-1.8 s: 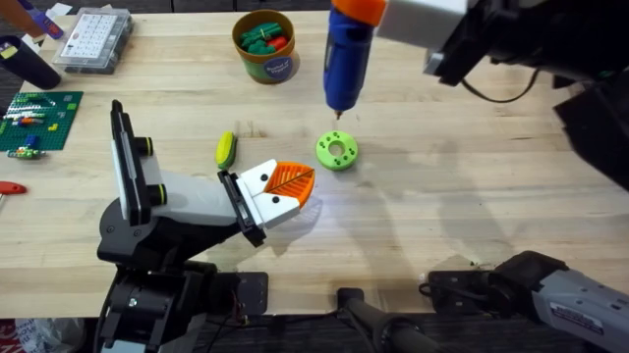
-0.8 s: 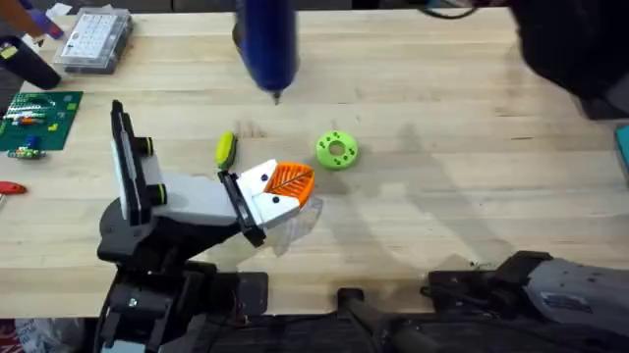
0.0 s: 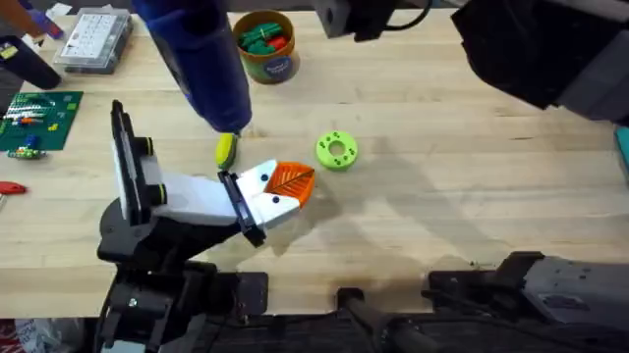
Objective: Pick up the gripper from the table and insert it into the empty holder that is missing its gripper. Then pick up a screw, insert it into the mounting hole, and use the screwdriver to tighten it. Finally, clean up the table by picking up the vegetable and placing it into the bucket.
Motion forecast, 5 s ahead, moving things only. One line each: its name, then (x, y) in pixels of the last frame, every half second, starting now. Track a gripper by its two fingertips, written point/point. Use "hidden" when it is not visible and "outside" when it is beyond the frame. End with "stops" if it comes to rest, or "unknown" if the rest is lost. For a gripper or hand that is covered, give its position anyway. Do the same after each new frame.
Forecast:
blue electric screwdriver: (197, 41) (201, 45) (204, 53) (214, 66) (219, 75) (219, 77) (222, 81) (224, 83) stops
robot's right gripper: outside outside outside (147, 26)/(146, 24) (170, 58)/(169, 56) (179, 67)/(178, 65) (190, 81)/(190, 79) (200, 89)/(200, 87) stops

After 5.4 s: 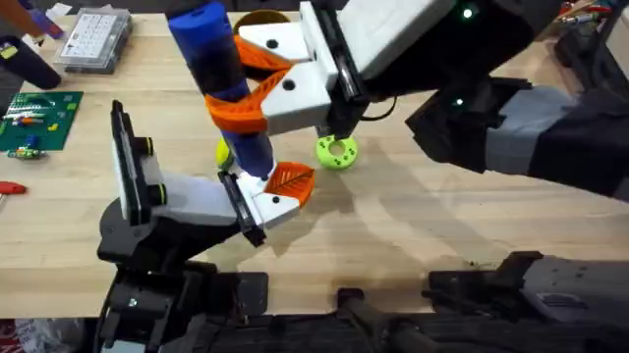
blue electric screwdriver: (226, 87) (228, 90) (234, 75) (241, 60) (283, 48) (379, 41) (384, 55) (408, 90) (418, 95) (418, 97) (418, 101)
robot's left gripper: (314, 174)/(314, 174) (314, 174)/(314, 174) (314, 174)/(314, 174) (314, 174)/(314, 174) (314, 174)/(314, 174) (314, 174)/(314, 174) (314, 174)/(314, 174) (314, 174)/(314, 174) (314, 174)/(314, 174) (301, 153)/(330, 198) (301, 153)/(330, 198)
robot's right gripper: (197, 91)/(196, 89) (199, 94)/(198, 93) (199, 94)/(199, 93) (172, 54)/(172, 53) outside (344, 10)/(345, 9) (363, 50)/(364, 49) (391, 92)/(391, 92) (399, 95)/(400, 89) (397, 124)/(403, 91) (387, 102)/(403, 63)

